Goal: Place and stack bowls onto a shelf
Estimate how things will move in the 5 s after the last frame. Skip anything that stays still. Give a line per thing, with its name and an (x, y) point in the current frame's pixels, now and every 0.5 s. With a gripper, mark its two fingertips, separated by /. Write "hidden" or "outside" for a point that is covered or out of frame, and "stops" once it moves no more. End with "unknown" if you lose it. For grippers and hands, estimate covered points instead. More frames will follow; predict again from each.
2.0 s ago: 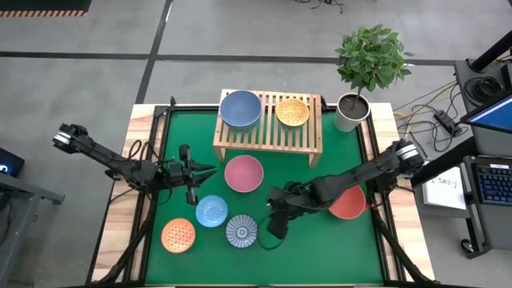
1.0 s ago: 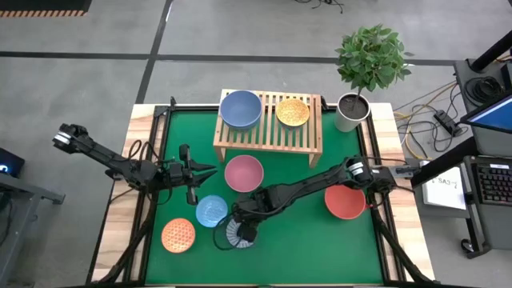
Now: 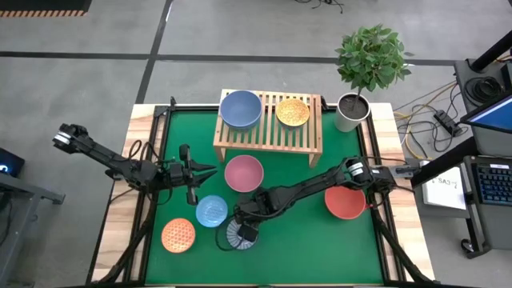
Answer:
blue and white striped bowl: (242, 233) (244, 236) (261, 177) (290, 118) (296, 106) (295, 107) stops
robot's right gripper: (247, 218)/(248, 216) (248, 219)/(248, 219) (269, 163)/(270, 163) (306, 105)/(307, 105) stops

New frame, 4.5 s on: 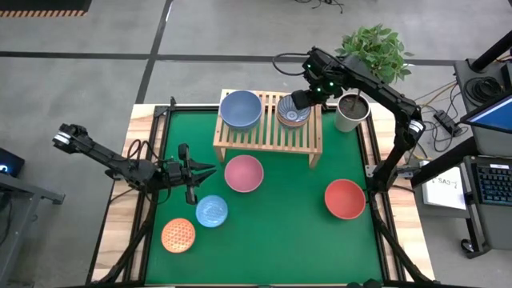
robot's left gripper: (215, 167)/(215, 169) (215, 167)/(215, 169) (215, 167)/(215, 169) (215, 167)/(215, 169) (215, 167)/(216, 170) (215, 167)/(216, 170) (215, 167)/(216, 170) (214, 166)/(214, 168) (221, 172)/(221, 174) (238, 184)/(238, 186) (251, 191)/(252, 194)
robot's right gripper: (306, 104)/(306, 104) (306, 104)/(306, 103) (305, 104)/(309, 102) (306, 96)/(310, 95) (317, 107)/(317, 107) (310, 111)/(310, 111) (310, 110)/(310, 110) (305, 113)/(306, 113) (299, 181)/(299, 181) (304, 191)/(304, 191) (315, 191)/(315, 190)

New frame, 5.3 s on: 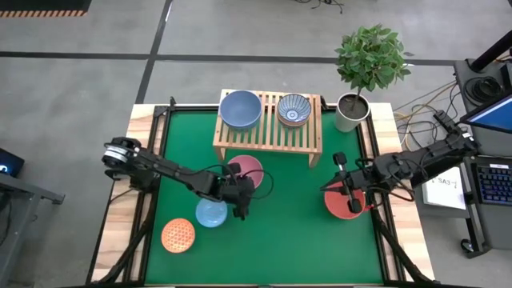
pink bowl: (244, 174) (248, 177) (251, 168) (242, 111) (239, 99) (240, 106) stops
robot's left gripper: (249, 185)/(250, 193) (248, 189)/(249, 192) (249, 199)/(249, 199) (242, 132)/(242, 132) (242, 118)/(242, 118) (246, 115)/(246, 117) (244, 114)/(245, 121) (250, 114)/(250, 117) (253, 112)/(253, 112) (251, 120)/(251, 120) (250, 119)/(250, 119)

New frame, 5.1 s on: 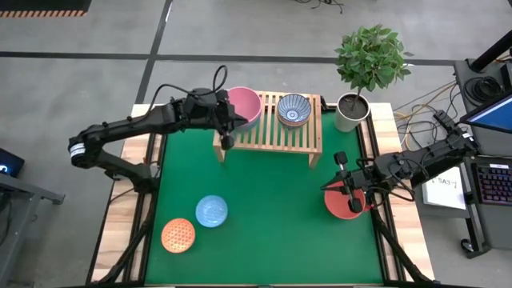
robot's left gripper: (248, 121)/(248, 121) (239, 185)/(239, 185) (233, 199)/(233, 199) (229, 195)/(229, 195) (228, 195)/(228, 195) (228, 192)/(228, 192) (228, 193)/(228, 193) (233, 211)/(233, 218) (216, 219)/(217, 228) (219, 222)/(221, 230) (218, 229)/(218, 230)
robot's right gripper: (320, 189)/(320, 189) (318, 185)/(318, 185) (302, 186)/(302, 185) (292, 189)/(292, 189) (290, 200)/(290, 200) (303, 210)/(303, 210) (299, 202)/(302, 197) (295, 213)/(295, 206) (298, 203)/(297, 196) (308, 195)/(306, 190) (310, 195)/(309, 191)

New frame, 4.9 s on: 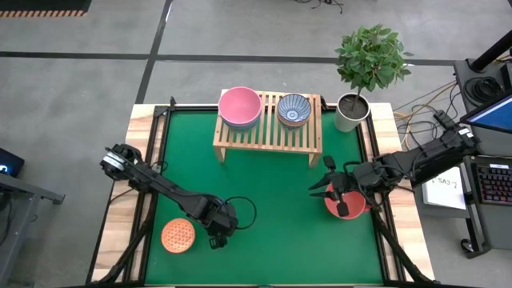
small light blue bowl: hidden (234, 218) (261, 190) (281, 144) (288, 118) (289, 110) (288, 112) (277, 142) (267, 173) (257, 198) (253, 201)
robot's left gripper: (218, 228)/(218, 230) (233, 236)/(233, 236) (256, 210)/(256, 210) (279, 163)/(279, 164) (285, 131)/(285, 131) (286, 124)/(286, 124) (287, 121)/(287, 121) (279, 135)/(279, 135) (256, 191)/(256, 191) (251, 212)/(251, 212) (247, 215)/(247, 216)
robot's right gripper: (310, 195)/(308, 191) (310, 195)/(309, 191) (312, 196)/(310, 192) (320, 196)/(318, 193) (322, 195)/(320, 191) (321, 195)/(320, 191) (321, 195)/(320, 192) (318, 179)/(318, 175) (310, 196)/(309, 192) (295, 207)/(294, 204) (278, 218)/(274, 209)

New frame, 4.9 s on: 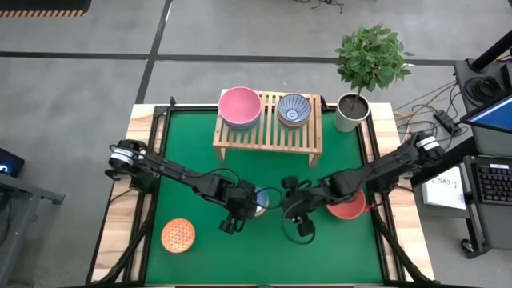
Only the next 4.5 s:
small light blue bowl: (253, 202) (255, 201) (254, 201) (256, 199) (259, 193) (274, 166) (296, 110) (292, 100) stops
robot's left gripper: (248, 215)/(248, 216) (247, 211)/(245, 214) (243, 208)/(241, 214) (234, 199)/(233, 202) (227, 171)/(227, 174) (223, 159)/(224, 162) (222, 152)/(223, 155) (215, 143)/(217, 146) stops
robot's right gripper: (280, 217)/(278, 208) (272, 220)/(269, 211) (263, 219)/(259, 210) (260, 217)/(258, 211) (260, 212)/(260, 211) (274, 184)/(274, 184) (293, 128)/(293, 128) (288, 116)/(288, 115) stops

